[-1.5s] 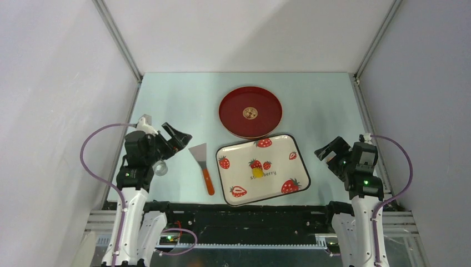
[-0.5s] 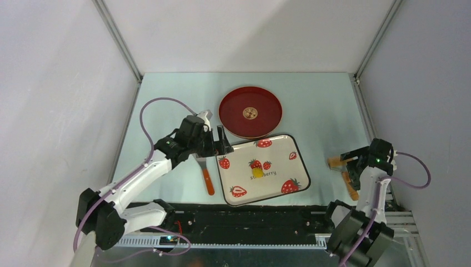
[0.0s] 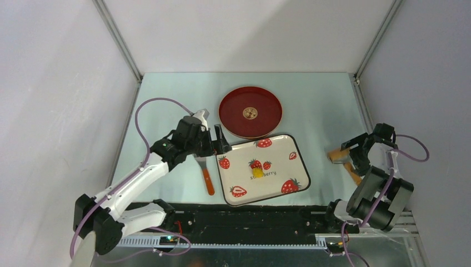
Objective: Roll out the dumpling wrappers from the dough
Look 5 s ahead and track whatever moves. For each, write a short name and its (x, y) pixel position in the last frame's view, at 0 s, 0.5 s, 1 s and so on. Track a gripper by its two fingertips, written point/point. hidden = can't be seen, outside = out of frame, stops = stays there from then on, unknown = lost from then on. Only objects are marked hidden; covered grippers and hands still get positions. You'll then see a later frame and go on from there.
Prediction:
wooden dough roller: (346, 164) (343, 159) (340, 154) (336, 150) (336, 149) (337, 149) (339, 146) (335, 143) (330, 145) (323, 147) (317, 148)
robot's left gripper: (213, 151)/(231, 148) (212, 152)/(230, 149) (211, 153)/(229, 151) (211, 154)/(229, 151) (205, 145)/(223, 142) (206, 145)/(223, 142) (206, 146)/(225, 143) (207, 146)/(225, 143) (207, 146)/(225, 144) (209, 147)/(226, 145) (210, 148)/(228, 147)
robot's right gripper: (342, 151)/(353, 170) (318, 144)/(333, 158) (304, 146)/(323, 152) (321, 148)/(330, 161) (326, 151)/(329, 158) (329, 148)/(331, 156) (332, 149)/(333, 151) (327, 146)/(327, 146) (324, 150)/(324, 150) (320, 153)/(320, 153) (311, 154)/(311, 154)

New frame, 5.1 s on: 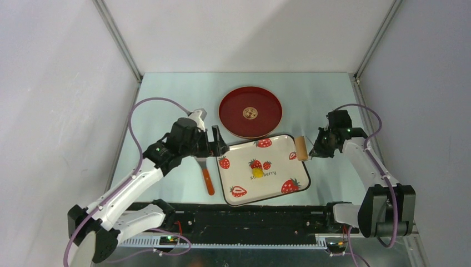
wooden dough roller: (316, 148) (322, 152) (325, 156) (309, 156) stops
strawberry-print tray: (263, 170) (263, 170) (262, 170) (251, 172) stops
yellow dough piece: (258, 173) (258, 173) (256, 173) (245, 176) stops
robot's left gripper: (210, 149)/(228, 148) (235, 147)/(252, 154) (239, 150)/(257, 158) (235, 146)/(252, 153) (236, 149)/(253, 155) (245, 145)/(263, 154) (279, 136)/(291, 151) (301, 143)/(309, 161) (304, 143)/(311, 161) (301, 147)/(308, 162) (302, 148)/(307, 159)
robot's right gripper: (311, 154)/(311, 154) (318, 155)/(318, 155) (319, 164)/(319, 164) (305, 165)/(305, 165) (302, 163)/(308, 165) (300, 159)/(321, 165) (314, 151)/(331, 164) (327, 150)/(337, 166) (327, 152)/(333, 161) (319, 148)/(326, 155) (322, 146)/(328, 153)

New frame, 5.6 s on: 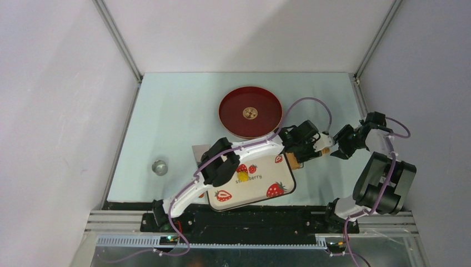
wooden dough roller: (306, 156) (306, 156) (305, 151) (296, 144) (276, 147) (254, 150) (249, 153) (246, 155) (248, 154) (264, 144) (282, 142)
robot's left gripper: (304, 150)/(308, 160) (307, 153)/(308, 157) (308, 152)/(309, 156) (303, 136)/(304, 140) (271, 145)/(272, 149) (253, 145)/(254, 150) (248, 147)/(250, 152) (246, 147)/(248, 152) (244, 142)/(248, 156) (220, 128)/(238, 137) (201, 172)/(212, 168)
robot's right gripper: (325, 145)/(331, 153) (327, 144)/(333, 152) (330, 140)/(335, 149) (330, 133)/(335, 142) (313, 130)/(324, 142) (281, 138)/(289, 147) (259, 143)/(263, 148) (251, 148)/(253, 150) (252, 150)/(254, 152) (271, 142)/(274, 144) (289, 144)/(292, 146)

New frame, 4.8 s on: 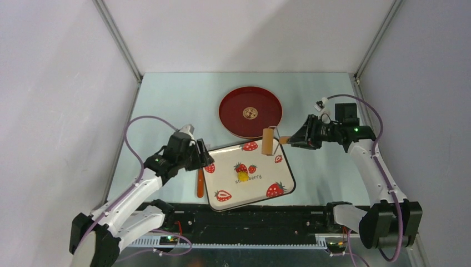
wooden dough roller: (281, 141) (285, 146) (288, 146) (289, 149) (283, 154) (282, 157) (280, 159) (277, 161) (274, 164) stops
strawberry-print tray: (249, 173) (249, 173) (249, 173) (255, 171) (259, 171) (264, 171) (267, 172) (269, 172) stops
yellow dough piece: (243, 176) (243, 176) (243, 176) (250, 173) (253, 173) (257, 174) (260, 174) (262, 175) stops
robot's left gripper: (202, 163)/(213, 160) (201, 178)/(211, 174) (205, 179)/(212, 177) (214, 168)/(215, 168) (219, 165)/(219, 164) (221, 171)/(224, 170) (226, 174)/(227, 174) stops
robot's right gripper: (288, 141)/(291, 144) (291, 146)/(294, 148) (294, 146)/(298, 148) (295, 149)/(298, 152) (287, 154)/(291, 156) (285, 156)/(290, 158) (282, 158)/(288, 159) (275, 160)/(281, 160) (272, 163)/(279, 163) stops

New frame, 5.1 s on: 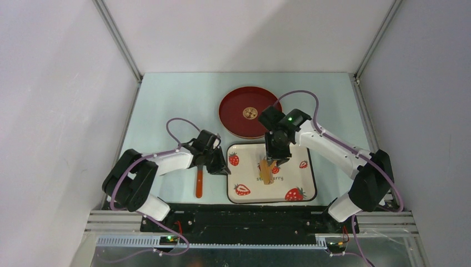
wooden dough roller: (272, 166) (271, 166) (269, 166) (269, 166) (263, 165) (269, 161) (276, 163) (277, 165) (279, 163) stops
robot's right gripper: (270, 164)/(277, 164) (269, 165)/(275, 165) (268, 165)/(275, 165) (269, 164)/(275, 165) (263, 165)/(269, 165) (267, 153)/(273, 154) (275, 161)/(282, 161) (274, 164)/(280, 164) (275, 165)/(281, 164) (280, 158)/(287, 158) (270, 158)/(276, 157)

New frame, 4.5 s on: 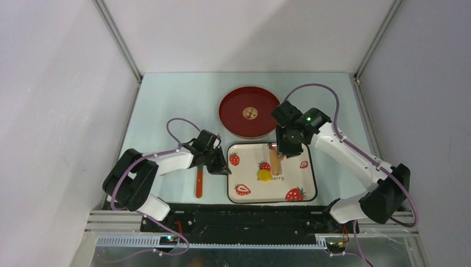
wooden dough roller: (281, 159) (278, 161) (275, 164) (272, 165) (272, 166) (272, 166) (274, 166) (278, 164) (279, 164) (276, 168) (273, 169)
robot's right gripper: (280, 156)/(286, 156) (269, 158)/(276, 158) (270, 163)/(277, 162) (270, 164)/(276, 163) (270, 165)/(276, 165) (270, 166)/(276, 166) (271, 167)/(278, 166) (279, 162)/(285, 163) (275, 164)/(281, 164) (274, 166)/(280, 166) (270, 168)/(276, 168)

